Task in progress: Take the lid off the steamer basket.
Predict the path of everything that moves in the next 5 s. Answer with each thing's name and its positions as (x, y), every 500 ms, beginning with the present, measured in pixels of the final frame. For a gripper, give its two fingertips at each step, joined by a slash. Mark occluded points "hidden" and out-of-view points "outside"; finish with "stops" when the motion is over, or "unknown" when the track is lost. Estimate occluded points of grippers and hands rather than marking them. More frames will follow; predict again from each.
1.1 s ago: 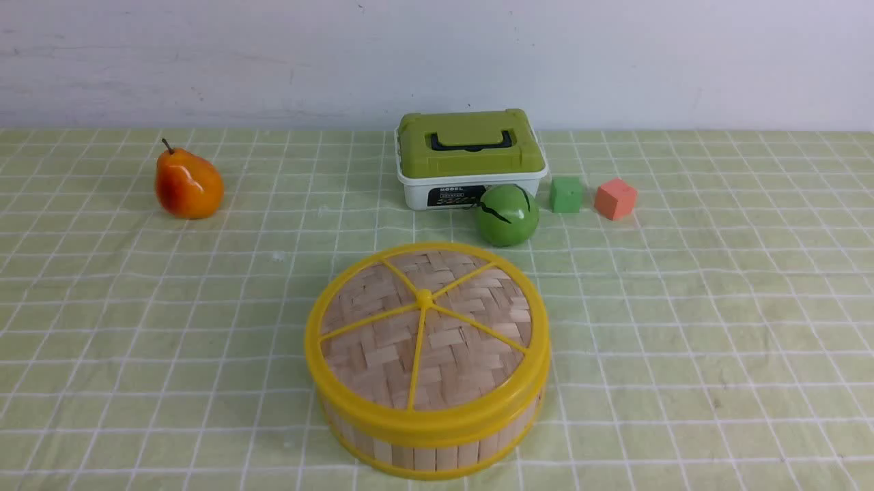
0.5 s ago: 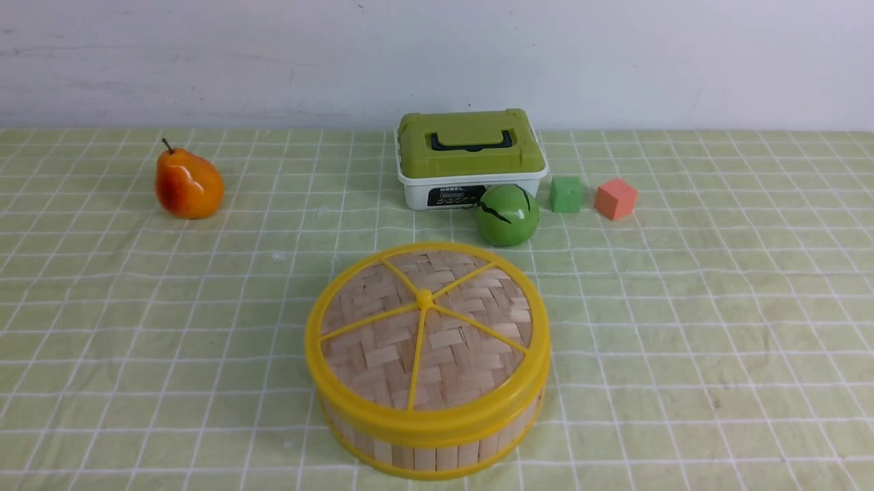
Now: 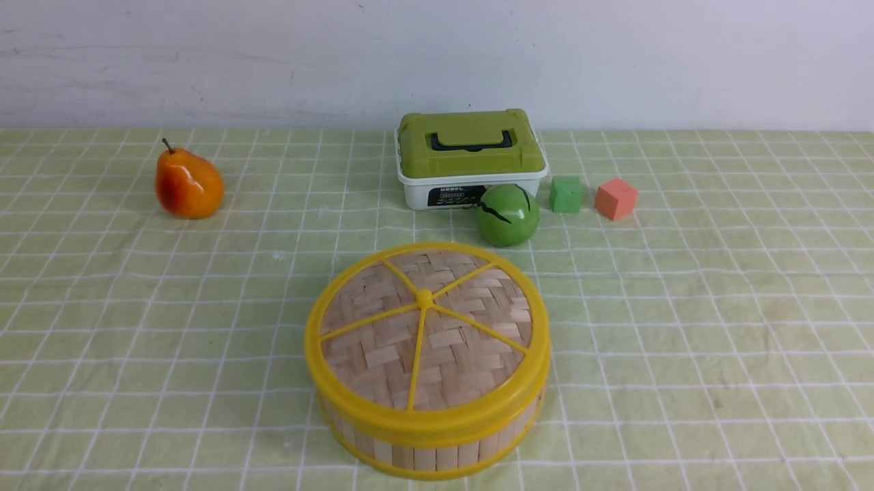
woven steamer lid with yellow rim: (427, 340) (427, 340) (427, 340) (427, 340) (427, 340) (427, 340) (427, 340) (439, 329) (495, 279) (551, 228) (643, 259)
robot's right gripper: outside outside outside outside outside (870, 319)/(872, 318) (575, 220)/(578, 218) (407, 282)/(441, 255) (414, 304)/(433, 289) (433, 237)/(441, 231) (701, 220)/(712, 216)

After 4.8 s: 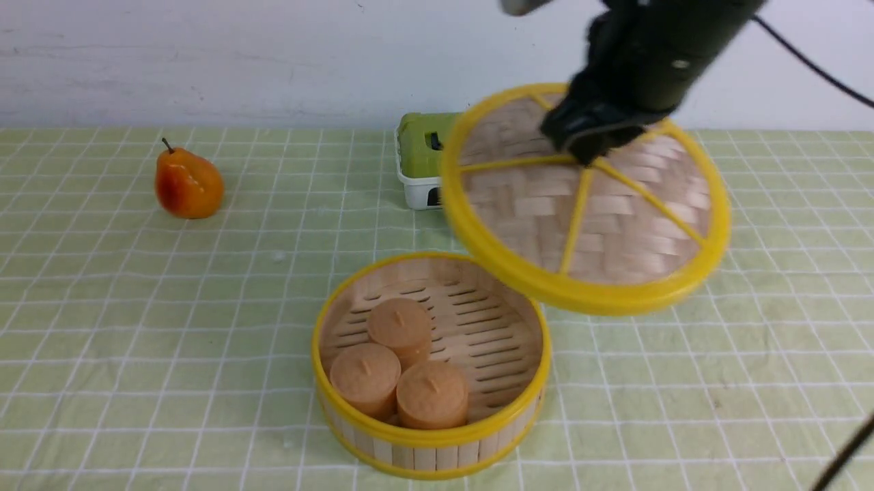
woven steamer lid with yellow rim: (584, 198) (696, 330) (673, 366) stops
robot's right gripper: (594, 157)/(604, 151) (691, 295)/(700, 292) (661, 319)/(692, 312) (809, 227)/(836, 221) outside outside outside outside stops

